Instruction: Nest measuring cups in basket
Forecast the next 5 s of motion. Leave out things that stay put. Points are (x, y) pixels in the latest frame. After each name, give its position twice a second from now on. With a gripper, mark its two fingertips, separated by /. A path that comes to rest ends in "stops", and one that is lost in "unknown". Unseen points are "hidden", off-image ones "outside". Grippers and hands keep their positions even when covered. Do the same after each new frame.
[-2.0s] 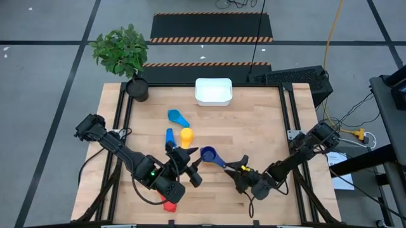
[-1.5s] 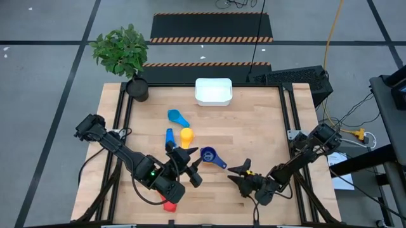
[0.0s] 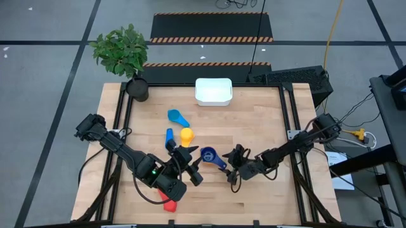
robot's left gripper: (199, 146)/(205, 154) (199, 146)/(205, 154) (200, 148)/(206, 156) (200, 149)/(206, 157) (201, 154)/(206, 162) (186, 158)/(190, 165) (183, 157)/(184, 164) (183, 149)/(183, 156) (182, 149)/(182, 155) (180, 146)/(180, 152) (181, 145)/(182, 150)
robot's right gripper: (218, 168)/(222, 156) (220, 163)/(222, 156) (220, 163)/(222, 158) (227, 159)/(230, 148) (234, 152)/(236, 140) (238, 150)/(239, 138) (240, 150)/(241, 137) (246, 149)/(245, 137) (253, 150)/(252, 138) (260, 149)/(258, 137) (261, 148)/(260, 135)

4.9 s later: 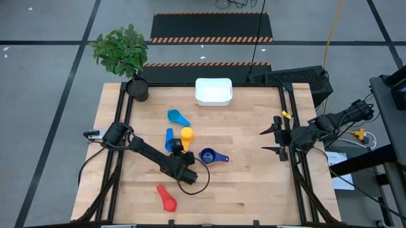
yellow measuring cup: (187, 137) (189, 134) (197, 125) (210, 123) (223, 127) (234, 131) (238, 136) (238, 137) (240, 145) (247, 170) (269, 194)
robot's left gripper: (181, 144)/(182, 150) (182, 147)/(183, 147) (190, 138)/(191, 138) (208, 133)/(209, 133) (218, 137)/(219, 137) (228, 146)/(228, 147) (231, 151)/(231, 151) (231, 153)/(232, 155) (219, 149)/(224, 162) (223, 148)/(226, 162) (238, 162)/(236, 177)
robot's right gripper: (261, 148)/(260, 135) (260, 146)/(259, 133) (254, 143)/(254, 130) (247, 145)/(247, 132) (245, 149)/(247, 138) (241, 149)/(243, 141) (239, 145)/(240, 139) (239, 142)/(239, 142) (242, 151)/(242, 150) (251, 172)/(251, 172) (279, 195)/(279, 195)

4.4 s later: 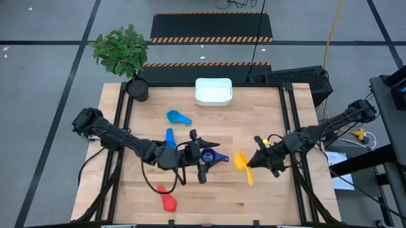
yellow measuring cup: (242, 165) (268, 193) (272, 201) (269, 194) (267, 194) (265, 194) (263, 192) (262, 191) (261, 191) (260, 189) (261, 188)
robot's left gripper: (220, 145)/(224, 159) (235, 160)/(235, 175) (240, 168)/(236, 182) (238, 172)/(237, 180) (250, 180)/(248, 190) (252, 184)/(249, 193) (252, 185)/(249, 195) (251, 189)/(249, 194) (249, 191)/(249, 191) (251, 188)/(251, 188) (250, 186)/(249, 186)
robot's right gripper: (248, 167)/(248, 167) (272, 192)/(272, 192) (275, 199)/(275, 199) (272, 191)/(272, 191) (268, 192)/(268, 192) (269, 192)/(269, 192) (266, 188)/(265, 188) (263, 187)/(263, 187) (263, 187)/(262, 186) (267, 184)/(258, 182) (264, 181)/(263, 181)

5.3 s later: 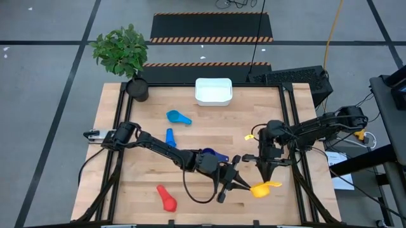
yellow measuring cup: (263, 189) (261, 187) (259, 184) (245, 176) (202, 180) (192, 196) hidden hidden (193, 194) (192, 188) (209, 173)
robot's left gripper: (251, 185)/(250, 187) (253, 180)/(250, 190) (253, 178)/(251, 187) (254, 170)/(254, 173) (252, 173)/(252, 173) (231, 181)/(231, 181) (209, 200)/(210, 207) (191, 201)/(191, 208) (186, 197)/(185, 208) (185, 199)/(184, 201) (208, 179)/(208, 180)
robot's right gripper: (264, 181)/(263, 181) (261, 180)/(261, 180) (255, 176)/(255, 176) (251, 173)/(251, 173) (251, 166)/(251, 166) (247, 154)/(247, 154) (249, 152)/(249, 152) (249, 152)/(249, 152) (249, 151)/(249, 151) (245, 147)/(245, 147) (236, 157)/(235, 155)

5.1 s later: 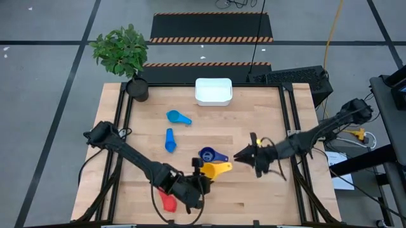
yellow measuring cup: (214, 170) (220, 175) (226, 181) (229, 177) (230, 175) (229, 171) (226, 162) (221, 163) (216, 162) (211, 158) (208, 156)
robot's left gripper: (214, 180)/(214, 180) (223, 186)/(223, 186) (224, 191)/(224, 192) (228, 187)/(227, 188) (228, 185)/(228, 186) (228, 172)/(227, 179) (220, 164)/(222, 177) (204, 162)/(209, 175) stops
robot's right gripper: (235, 159)/(234, 156) (240, 166)/(240, 162) (242, 168)/(244, 166) (243, 174)/(245, 172) (243, 174)/(243, 173) (243, 170)/(243, 170) (242, 163)/(242, 163) (237, 164)/(237, 164) (229, 167)/(229, 167) (223, 162)/(223, 162) (220, 160)/(220, 160)

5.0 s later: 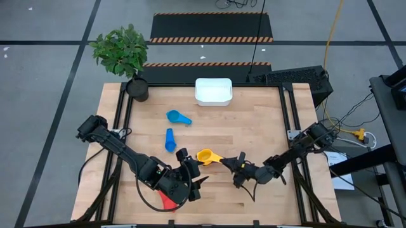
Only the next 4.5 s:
robot's left gripper: (205, 163)/(209, 176) (204, 164)/(208, 177) (203, 167)/(207, 180) (203, 167)/(207, 180) (204, 165)/(208, 178) (205, 163)/(208, 176) (204, 163)/(208, 177) (204, 162)/(208, 175) (195, 143)/(200, 153) (182, 129)/(187, 138)
robot's right gripper: (220, 160)/(220, 160) (220, 160)/(220, 158) (221, 162)/(222, 157) (227, 161)/(227, 151) (224, 166)/(224, 154) (218, 169)/(218, 155) (219, 165)/(219, 157) (220, 165)/(220, 156) (223, 156)/(223, 141) (232, 146)/(232, 131)

